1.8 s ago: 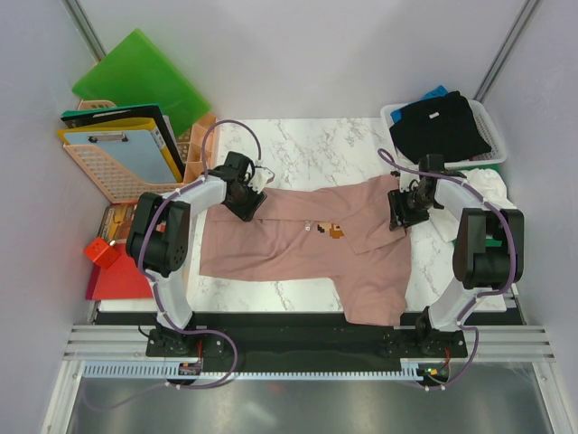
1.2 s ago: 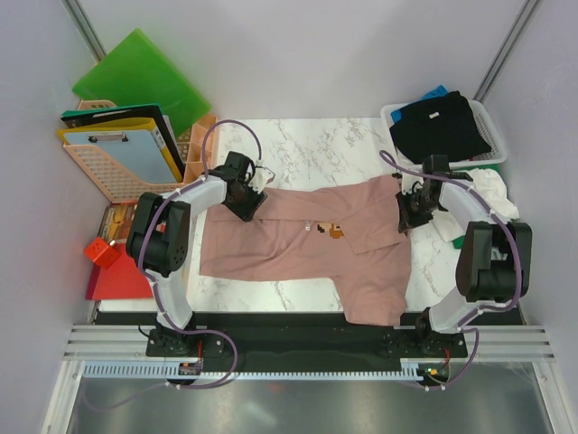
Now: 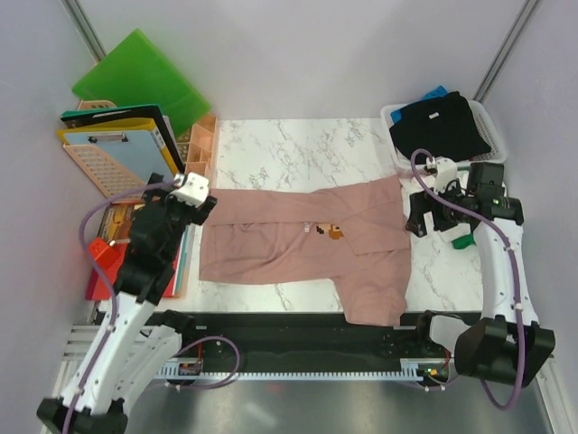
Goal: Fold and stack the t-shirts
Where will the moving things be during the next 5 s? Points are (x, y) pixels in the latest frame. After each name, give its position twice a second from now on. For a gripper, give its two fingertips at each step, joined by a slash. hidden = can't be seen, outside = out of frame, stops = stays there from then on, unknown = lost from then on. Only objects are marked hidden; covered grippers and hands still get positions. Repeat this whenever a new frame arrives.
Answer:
pink t-shirt: (321, 241) (321, 241) (321, 241) (321, 241) (321, 241) (321, 240) (319, 227) (317, 212) stops
robot's left gripper: (164, 175)/(199, 189) (158, 201)/(192, 216) (162, 210)/(195, 229) (201, 205)/(227, 222) (217, 210)/(242, 223) (225, 213)/(249, 223) (226, 204)/(251, 212) (226, 180)/(250, 188) (216, 164)/(242, 172) (144, 150)/(185, 162) (162, 205)/(197, 217)
robot's right gripper: (406, 225)/(432, 215) (412, 222)/(443, 212) (413, 233)/(437, 210) (369, 236)/(388, 216) (364, 212)/(389, 202) (355, 218)/(380, 211) (359, 202)/(384, 197) (356, 188)/(380, 183) (362, 180)/(388, 175) (438, 155)/(482, 148) (431, 199)/(470, 193)

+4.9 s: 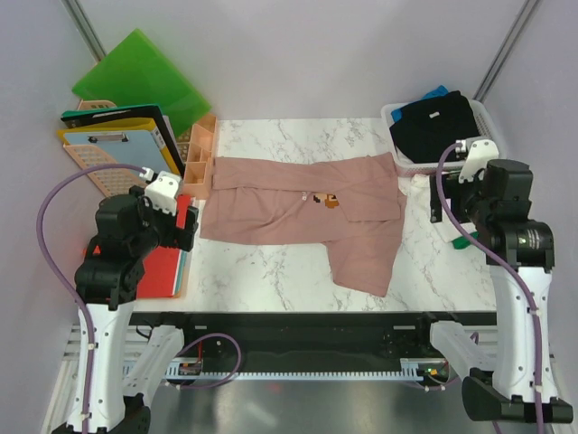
robot's left gripper: (162, 210)/(197, 222) (173, 212)/(205, 223) (177, 197)/(207, 205) (177, 187)/(207, 194) (176, 188)/(206, 195) (177, 187)/(207, 195) (175, 185)/(205, 193) (174, 185)/(204, 193) stops
robot's right gripper: (431, 201)/(470, 195) (401, 234)/(428, 227) (382, 276)/(396, 256) (363, 266)/(371, 246) (363, 287)/(368, 264) (374, 307)/(379, 277) (366, 298)/(370, 280) (367, 302)/(371, 276) (362, 301)/(366, 276) (363, 295)/(365, 282) (364, 285)/(364, 285)

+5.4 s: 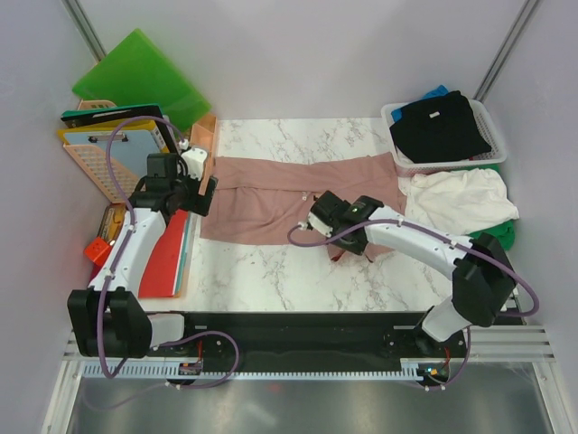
robot's left gripper: (180, 191)/(209, 202) (181, 196)/(209, 207) (187, 197)/(214, 210) (215, 212)/(235, 231) (211, 216)/(229, 238) (211, 223)/(228, 246) (215, 238)/(227, 256) (216, 226)/(229, 241) (224, 235)/(224, 235) (225, 218)/(225, 218) (231, 204)/(231, 204)
robot's right gripper: (360, 246)/(360, 246) (364, 210)/(364, 210) (378, 178)/(378, 178) (383, 180)/(383, 180) (382, 181)/(382, 181) (382, 183)/(382, 183) (381, 184)/(381, 184) (382, 189)/(382, 189) (383, 191)/(383, 191) (390, 192)/(390, 192) (386, 186)/(386, 186)

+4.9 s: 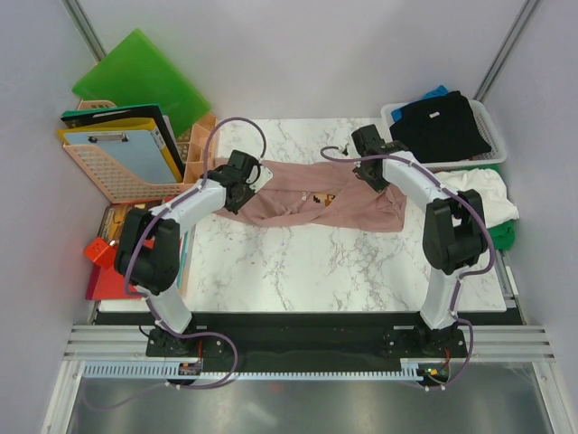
robot's left gripper: (231, 204)/(231, 204) (226, 195)/(226, 195) (228, 190)/(228, 190) (228, 180)/(229, 180) (212, 176)/(224, 187) (225, 185)/(238, 197) (223, 195)/(236, 206) (223, 195)/(235, 207) (223, 197)/(235, 209) (220, 194)/(233, 206) (209, 179)/(231, 196)
robot's right gripper: (386, 186)/(386, 186) (392, 177)/(392, 177) (395, 177)/(395, 177) (388, 176)/(397, 169) (382, 176)/(405, 162) (371, 227)/(393, 212) (361, 208)/(382, 196) (356, 208)/(376, 198) (376, 238)/(398, 225) (382, 233)/(406, 220) (357, 209)/(380, 200)

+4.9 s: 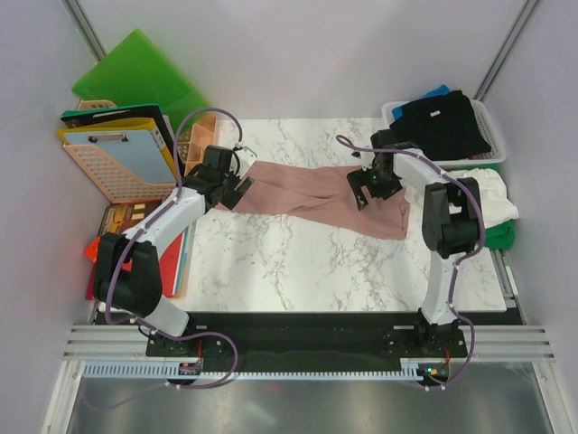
pink t-shirt: (317, 195) (330, 209) (338, 216) (337, 215) (337, 215) (337, 215) (337, 215) (334, 215) (329, 215) stops
robot's left gripper: (209, 180)/(231, 196) (205, 180)/(227, 197) (218, 185)/(240, 204) (232, 178)/(252, 192) (239, 181)/(258, 191) (254, 185)/(266, 192) (260, 198)/(260, 198) (250, 208)/(250, 208) (237, 197)/(240, 199) (223, 191)/(239, 197) (203, 165)/(224, 176)
robot's right gripper: (360, 209)/(382, 199) (369, 230)/(392, 219) (382, 236)/(405, 223) (388, 204)/(414, 188) (390, 212)/(416, 197) (391, 218)/(417, 203) (392, 219)/(418, 204) (391, 222)/(416, 207) (390, 230)/(416, 215) (388, 242)/(413, 226) (370, 240)/(392, 225)

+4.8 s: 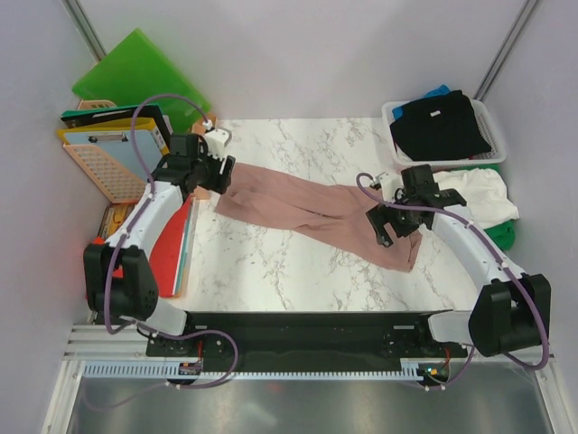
robot's left gripper: (210, 173)/(230, 182) (196, 180)/(218, 192) (194, 189)/(216, 200) (193, 193)/(214, 204) (196, 197)/(217, 208) (239, 199)/(255, 212) (233, 181)/(251, 191) (228, 175)/(246, 186) (237, 186)/(254, 196) (235, 196)/(251, 205) (232, 202)/(248, 211)
robot's right gripper: (378, 241)/(400, 225) (347, 233)/(366, 217) (271, 186)/(287, 170) (273, 202)/(283, 192) (279, 190)/(297, 172) (364, 216)/(387, 196) (377, 218)/(403, 200) (380, 234)/(405, 219) (372, 237)/(396, 227) (370, 230)/(396, 224) (372, 226)/(398, 219)

